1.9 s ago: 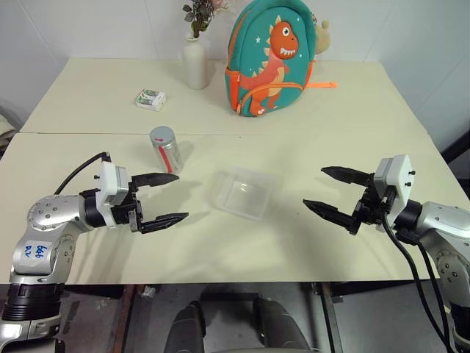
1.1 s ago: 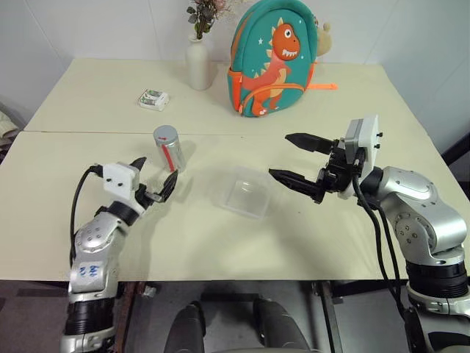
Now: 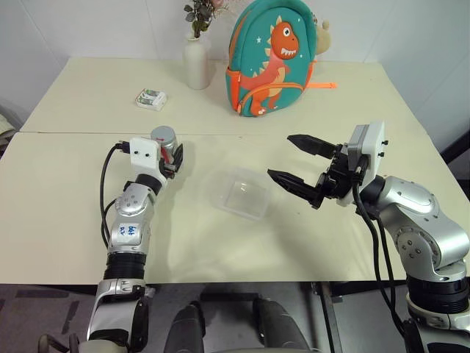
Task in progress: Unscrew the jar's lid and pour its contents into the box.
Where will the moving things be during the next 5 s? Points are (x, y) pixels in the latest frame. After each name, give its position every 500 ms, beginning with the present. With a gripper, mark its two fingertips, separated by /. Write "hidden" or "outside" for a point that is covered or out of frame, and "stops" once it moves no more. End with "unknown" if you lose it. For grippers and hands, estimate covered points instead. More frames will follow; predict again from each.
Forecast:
silver jar with red stripe: (167, 151) (189, 150) (230, 164) (242, 170) (244, 172) (248, 183) (250, 191) (246, 187) (247, 185) (246, 183) (241, 179)
round gray lid with red mark: (162, 135) (185, 134) (230, 146) (243, 151) (245, 153) (249, 162) (251, 170) (245, 167) (247, 165) (247, 163) (242, 160)
left gripper: (156, 140)/(182, 143) (181, 138)/(204, 149) (228, 149)/(240, 171) (242, 153)/(252, 177) (244, 155)/(254, 178) (252, 164)/(259, 191) (258, 170)/(261, 201) (253, 167)/(256, 197) (254, 166)/(259, 194) (253, 164)/(259, 191) (247, 161)/(255, 186)
right gripper: (287, 138)/(267, 171) (280, 133)/(258, 165) (253, 134)/(230, 165) (245, 137)/(222, 168) (243, 138)/(224, 161) (239, 148)/(232, 174) (238, 155)/(239, 189) (238, 151)/(237, 193) (229, 143)/(222, 181) (239, 140)/(229, 175) (272, 131)/(259, 159)

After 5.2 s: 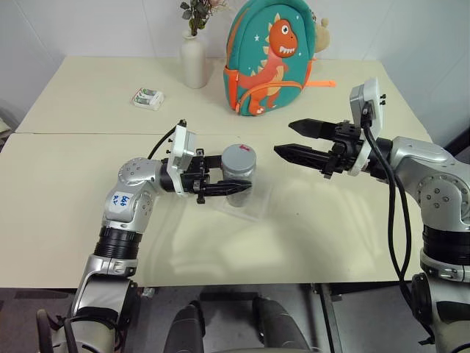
right gripper: (288, 125)/(274, 149) (241, 130)/(229, 160) (234, 135)/(220, 167) (246, 137)/(234, 170) (251, 142)/(240, 174) (257, 146)/(246, 178) (253, 143)/(245, 176) (244, 139)/(234, 172) (234, 135)/(223, 169) (246, 139)/(236, 172) (253, 142)/(243, 174)

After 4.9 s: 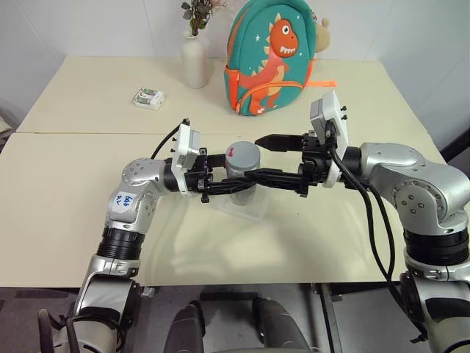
silver jar with red stripe: (242, 177) (242, 177) (242, 177) (242, 177) (240, 175) (234, 170) (228, 164) (220, 155) (212, 146) (228, 121) (256, 132)
round gray lid with red mark: (243, 156) (243, 156) (243, 156) (244, 146) (263, 118) (318, 171) (319, 197) (319, 198) (319, 199) (319, 199) (323, 200)
left gripper: (248, 158)/(256, 183) (248, 159)/(256, 184) (248, 159)/(256, 184) (248, 159)/(256, 184) (246, 157)/(254, 183) (237, 153)/(247, 176) (231, 149)/(242, 170) (224, 142)/(234, 162) (217, 135)/(226, 153) (241, 103)/(239, 120) (261, 146)/(275, 135)
right gripper: (254, 142)/(244, 174) (250, 142)/(242, 174) (238, 142)/(231, 171) (230, 133)/(224, 157) (249, 104)/(240, 125) (316, 159)/(300, 172) (324, 176)/(305, 189) (323, 155)/(306, 184) (322, 135)/(307, 179) (318, 140)/(299, 176) (320, 132)/(297, 163)

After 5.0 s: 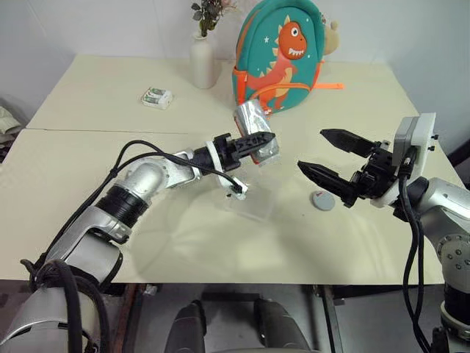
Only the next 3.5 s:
silver jar with red stripe: (256, 132) (249, 147) (201, 120) (152, 133) (134, 143) (131, 146) (127, 147) (123, 149)
left gripper: (261, 146)/(275, 135) (256, 157)/(265, 156) (197, 115)/(216, 123) (139, 122)/(164, 126) (119, 134)/(145, 137) (115, 149)/(147, 157) (132, 157)/(155, 178) (149, 165)/(164, 199)
right gripper: (320, 132)/(297, 163) (317, 128)/(295, 157) (310, 136)/(289, 166) (284, 149)/(268, 184) (270, 152)/(255, 189) (277, 156)/(263, 193) (305, 165)/(294, 203) (334, 174)/(325, 213)

